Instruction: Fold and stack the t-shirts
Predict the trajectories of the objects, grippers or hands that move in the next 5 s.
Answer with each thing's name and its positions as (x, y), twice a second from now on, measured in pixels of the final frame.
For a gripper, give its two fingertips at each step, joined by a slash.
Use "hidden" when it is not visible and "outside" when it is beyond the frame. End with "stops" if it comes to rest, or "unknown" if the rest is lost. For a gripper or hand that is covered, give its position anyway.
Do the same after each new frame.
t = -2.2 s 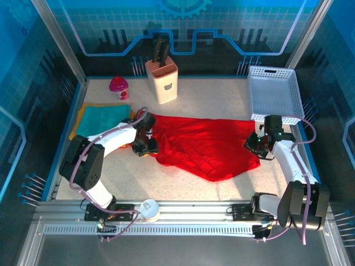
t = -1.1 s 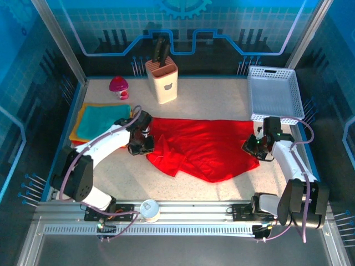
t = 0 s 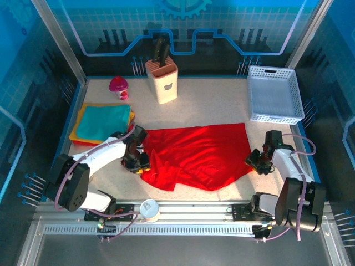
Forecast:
robot's left gripper: (134, 167)/(139, 167) (132, 160)/(137, 161) (128, 157)/(133, 157) (129, 164)/(137, 164) (133, 173)/(140, 173) (130, 174)/(137, 175) (130, 174)/(134, 174) (134, 167)/(139, 167) (136, 167)/(138, 167) (134, 163)/(135, 163) (128, 163)/(129, 163)
robot's right gripper: (250, 163)/(255, 168) (249, 163)/(253, 166) (250, 163)/(250, 163) (255, 158)/(255, 158) (254, 158)/(254, 158) (254, 158)/(254, 158) (254, 158)/(254, 158) (253, 158)/(254, 158) (253, 158)/(253, 158) (254, 159)/(254, 159) (255, 163)/(255, 163)

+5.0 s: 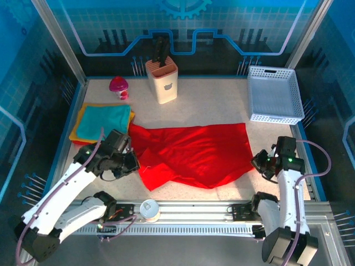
red t-shirt: (189, 155) (190, 151) (189, 150) (189, 149) (189, 149) (189, 149) (189, 149) (189, 149) (189, 149) (191, 148) (193, 148)
robot's left gripper: (128, 163)/(129, 163) (124, 144)/(124, 144) (116, 142)/(116, 142) (115, 131)/(115, 131) (116, 130)/(117, 130) (121, 126)/(121, 126) (122, 121)/(132, 120) (115, 152)/(123, 152) (115, 162)/(122, 162) (114, 163)/(121, 164) (116, 160)/(123, 161)
robot's right gripper: (255, 163)/(255, 163) (259, 158)/(259, 158) (259, 155)/(259, 155) (257, 151)/(257, 151) (253, 148)/(254, 148) (252, 147)/(252, 147) (248, 141)/(254, 152) (240, 140)/(252, 153) (234, 148)/(246, 159) (239, 148)/(249, 160) (248, 147)/(258, 158)

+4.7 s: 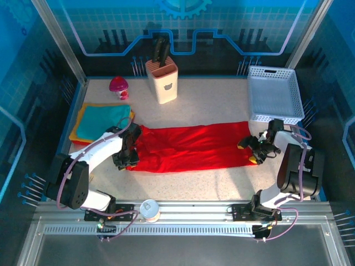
red t-shirt: (192, 148) (194, 148) (195, 148) (197, 148) (197, 151) (197, 153) stops
robot's left gripper: (116, 162)/(122, 163) (118, 160)/(125, 161) (122, 164)/(128, 165) (123, 166)/(126, 166) (122, 167)/(122, 167) (118, 175)/(123, 175) (133, 155)/(138, 156) (133, 157)/(138, 158) (131, 158)/(136, 159) (132, 162)/(133, 162) (126, 167)/(126, 167)
robot's right gripper: (241, 148)/(251, 159) (242, 143)/(253, 153) (237, 147)/(247, 157) (241, 146)/(250, 156) (248, 151)/(257, 161) (253, 156)/(262, 167) (248, 153)/(259, 165) (241, 154)/(253, 163) (241, 153)/(252, 162) (243, 153)/(253, 162) (246, 153)/(255, 162)

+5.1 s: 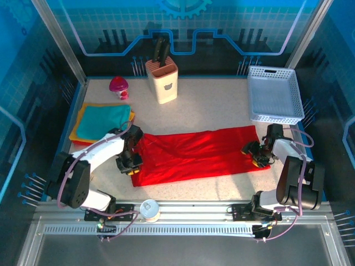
robot's left gripper: (124, 169)/(126, 169) (134, 151)/(143, 151) (143, 160)/(152, 160) (148, 158)/(151, 158) (153, 145)/(153, 145) (150, 147)/(152, 147) (149, 148)/(151, 148) (154, 141)/(155, 141) (159, 134)/(160, 134) (156, 128)/(165, 131) (146, 145)/(157, 149)
robot's right gripper: (246, 153)/(255, 162) (246, 152)/(255, 162) (246, 152)/(255, 162) (246, 152)/(255, 162) (246, 152)/(255, 162) (246, 153)/(255, 162) (246, 153)/(255, 162) (246, 153)/(255, 162) (246, 153)/(255, 162) (246, 153)/(255, 162) (237, 151)/(250, 159)

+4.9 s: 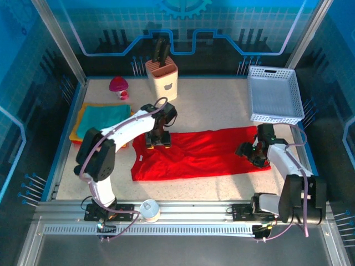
red t-shirt: (199, 154) (199, 154) (199, 153) (197, 154) (196, 156) (194, 158) (194, 159) (203, 151) (207, 146) (208, 142) (209, 141)
robot's left gripper: (146, 140)/(157, 144) (141, 159)/(152, 161) (154, 144)/(163, 146) (168, 134)/(175, 136) (185, 127)/(192, 129) (172, 110)/(182, 113) (136, 137)/(149, 140) (131, 151)/(144, 152) (147, 162)/(159, 163) (172, 171)/(181, 173) (191, 181)/(197, 184)
robot's right gripper: (241, 153)/(252, 161) (232, 143)/(247, 149) (232, 142)/(245, 147) (221, 154)/(235, 157) (197, 176)/(212, 176) (197, 146)/(215, 148) (182, 135)/(198, 134) (194, 122)/(208, 122) (199, 102)/(213, 105) (206, 96)/(225, 99) (225, 145)/(244, 151)

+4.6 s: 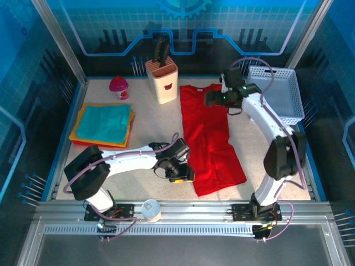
red t-shirt: (209, 141) (209, 141) (209, 141) (209, 141) (205, 145) (204, 145) (204, 145) (204, 140) (204, 130) (204, 124) (203, 122)
robot's left gripper: (178, 173)/(187, 175) (190, 183)/(196, 185) (189, 183)/(194, 185) (193, 183)/(194, 183) (178, 186)/(178, 187) (175, 186)/(180, 188) (177, 186)/(179, 187) (180, 176)/(180, 176) (182, 142)/(182, 143) (177, 127)/(178, 127) (179, 121)/(179, 121)
robot's right gripper: (211, 100)/(230, 102) (227, 147)/(246, 154) (233, 162)/(251, 171) (233, 164)/(250, 173) (229, 171)/(244, 179) (226, 184)/(237, 189) (226, 190)/(232, 193) (227, 181)/(227, 181) (229, 152)/(229, 152) (224, 128)/(224, 129) (222, 124)/(222, 124)

